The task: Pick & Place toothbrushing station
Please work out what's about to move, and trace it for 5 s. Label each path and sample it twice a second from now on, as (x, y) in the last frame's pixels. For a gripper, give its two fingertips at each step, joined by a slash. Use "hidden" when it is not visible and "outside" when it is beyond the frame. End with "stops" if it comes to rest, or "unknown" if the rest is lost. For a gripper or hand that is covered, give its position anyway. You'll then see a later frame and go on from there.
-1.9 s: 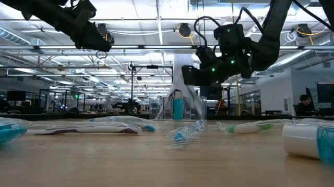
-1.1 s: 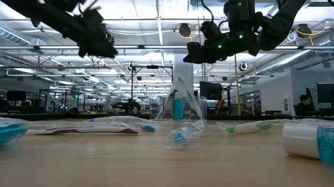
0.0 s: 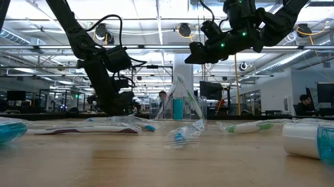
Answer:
wrapped blue and white toothbrush: (110, 119) (108, 119) (127, 95) (148, 63) (160, 64) (164, 87) (164, 94) (163, 97) stops
robot's left gripper: (117, 120)/(123, 120) (120, 121)/(121, 121) (137, 89)/(137, 89) (154, 46)/(154, 46) (162, 48)/(162, 48) (169, 73)/(169, 73) (161, 88)/(162, 88) (159, 92)/(160, 93) (156, 84)/(159, 85) (170, 50)/(169, 47) (131, 52)/(126, 49)
robot's right gripper: (186, 62)/(193, 62) (186, 62)/(193, 62) (186, 62)/(193, 62) (186, 62)/(193, 61) (186, 62)/(193, 61) (186, 62)/(193, 62) (187, 65)/(193, 64) (209, 60)/(214, 60) (229, 73)/(233, 73) (229, 75)/(233, 75) (201, 41)/(204, 48)

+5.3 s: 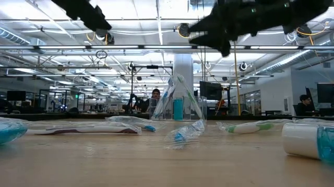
blue mouthwash bottle with white cap: (326, 142) (326, 142) (326, 142) (326, 142) (326, 142) (326, 142) (327, 142) (330, 141) (296, 126) (237, 101) (178, 76)
robot's left gripper: (110, 28)/(104, 22) (111, 30)/(105, 25) (117, 35)/(110, 34) (127, 20)/(121, 20) (127, 20)/(121, 21) (127, 21)/(121, 21) (127, 21)/(121, 21) (126, 22)/(121, 21) stops
robot's right gripper: (186, 28)/(188, 38) outside/(158, 10) outside/(185, 15) (237, 28)/(257, 65) (277, 65)/(292, 91) (297, 116)/(308, 138) (314, 124)/(313, 143) (316, 130)/(315, 140) (259, 113)/(257, 120) (165, 74)/(166, 75) (160, 61)/(163, 60)

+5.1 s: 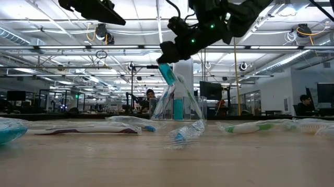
blue mouthwash bottle with white cap: (166, 71) (172, 83) (180, 91) (180, 101) (183, 106) stops
robot's right gripper: (161, 61)/(164, 61) (168, 76)/(171, 75) (178, 81)/(182, 81) (181, 83)/(185, 84) (180, 84)/(187, 84) (168, 69)/(174, 71) (207, 91)/(208, 92) (286, 94)/(293, 93) (314, 107)/(323, 103) (320, 122)/(330, 118) (318, 127)/(321, 126)

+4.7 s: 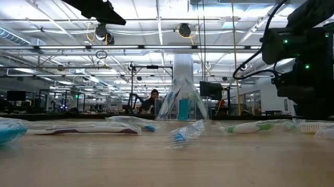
wrapped teal and white toothbrush: (292, 123) (290, 123) (219, 79) (199, 75) (196, 84) (203, 93) (206, 94) stops
wrapped green and white toothbrush: (252, 127) (252, 127) (236, 128) stops
robot's left gripper: (126, 24)/(121, 20) (126, 24)/(121, 20) (126, 23)/(121, 20) (126, 23)/(121, 20) (126, 27)/(122, 23) (129, 29)/(124, 26) (129, 29)/(124, 26) (129, 29)/(124, 26) (128, 36)/(124, 32) (124, 79)/(126, 73) (115, 112)/(126, 108)
robot's right gripper: (319, 127)/(328, 123) (305, 125)/(306, 125) (201, 59)/(201, 59) (185, 39)/(185, 39) (190, 72)/(191, 72) (201, 75)/(202, 75) (203, 80)/(206, 81) (202, 65)/(208, 66) (191, 53)/(195, 54) (193, 54)/(197, 54) (196, 47)/(201, 48)

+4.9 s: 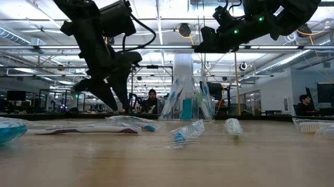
wrapped white toothbrush with blue tip: (134, 124) (133, 123) (133, 123) (136, 112) (146, 84) (157, 56) (167, 63) (172, 77) (169, 86) (164, 95) (164, 96)
robot's left gripper: (116, 110)/(126, 106) (109, 119)/(121, 116) (112, 127)/(123, 125) (116, 125)/(120, 125) (129, 114)/(130, 114) (164, 46)/(164, 46) (172, 44)/(172, 44) (170, 63)/(170, 63) (169, 64)/(169, 64) (162, 85)/(162, 85) (161, 86)/(163, 86)
robot's right gripper: (196, 50)/(200, 51) (197, 42)/(202, 42) stops

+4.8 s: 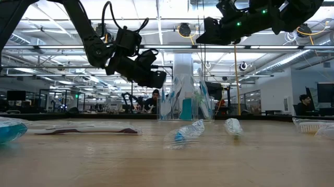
blue mouthwash bottle with white cap: (5, 133) (5, 133) (5, 133) (5, 133) (6, 135) (6, 137) (7, 140) (43, 118) (103, 81) (162, 44) (174, 35)
robot's left gripper: (162, 85)/(163, 85) (157, 85)/(162, 86) (147, 38)/(148, 33) (126, 28)/(118, 19) (88, 107)/(59, 105) (45, 108)/outside (20, 142)/outside (52, 137)/(13, 143) (101, 112)/(86, 117) (158, 49)/(159, 51) (172, 42)/(173, 40)
robot's right gripper: (197, 42)/(202, 42) (197, 44)/(202, 44) (197, 44)/(202, 44) (197, 44)/(202, 44) (197, 44)/(202, 44) (198, 46)/(202, 47) (197, 51)/(201, 52) (195, 49)/(199, 50) (191, 46)/(194, 48) (189, 41)/(189, 43) (184, 32)/(185, 35)

